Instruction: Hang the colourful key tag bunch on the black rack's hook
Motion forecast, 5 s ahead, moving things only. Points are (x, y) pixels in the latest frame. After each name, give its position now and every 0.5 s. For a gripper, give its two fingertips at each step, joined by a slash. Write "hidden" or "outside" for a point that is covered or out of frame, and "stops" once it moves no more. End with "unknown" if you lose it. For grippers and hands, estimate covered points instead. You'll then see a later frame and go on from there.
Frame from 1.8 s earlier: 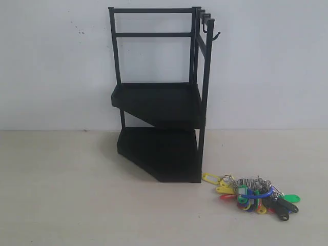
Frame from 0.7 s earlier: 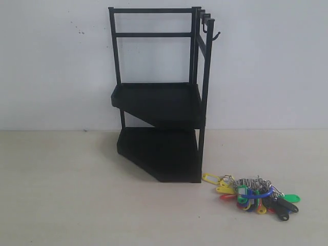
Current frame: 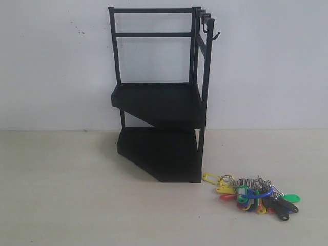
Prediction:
colourful key tag bunch: (253, 196) (253, 196) (253, 196) (253, 196) (253, 196) (253, 196) (253, 196) (253, 196) (255, 196) (257, 196) (257, 126)
robot's right gripper: outside outside outside outside outside (274, 182)/(274, 182) (258, 195)/(258, 175) (267, 212)/(262, 188) (259, 214)/(254, 195) (256, 183)/(257, 182) (260, 102)/(262, 101)

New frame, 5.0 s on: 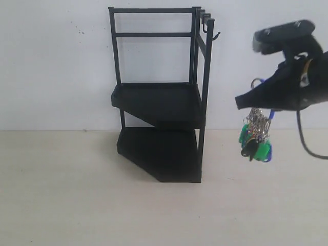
colourful key tag bunch: (257, 126) (282, 100) (276, 95) (289, 85) (287, 88) (279, 95) (258, 88) (235, 75) (222, 73) (222, 77) (207, 81)
robot's right gripper: (260, 102)/(262, 101) (294, 48)/(296, 48) (282, 67)/(284, 67) (302, 46)/(304, 46) (310, 48)/(312, 48) (299, 63)/(301, 62) (276, 70)/(278, 69) (239, 51)/(241, 51) (221, 44)/(222, 43) (217, 52)/(219, 51) (208, 55)/(230, 48)

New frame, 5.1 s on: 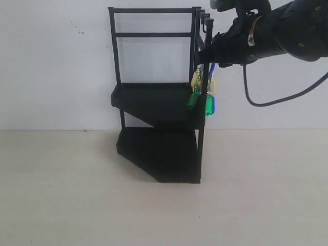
robot's right gripper: (211, 56)/(231, 50) (257, 40)/(257, 40) (281, 101)/(281, 101) (287, 168)/(287, 168) (287, 168)/(287, 168) (305, 165)/(305, 165) outside outside outside outside outside

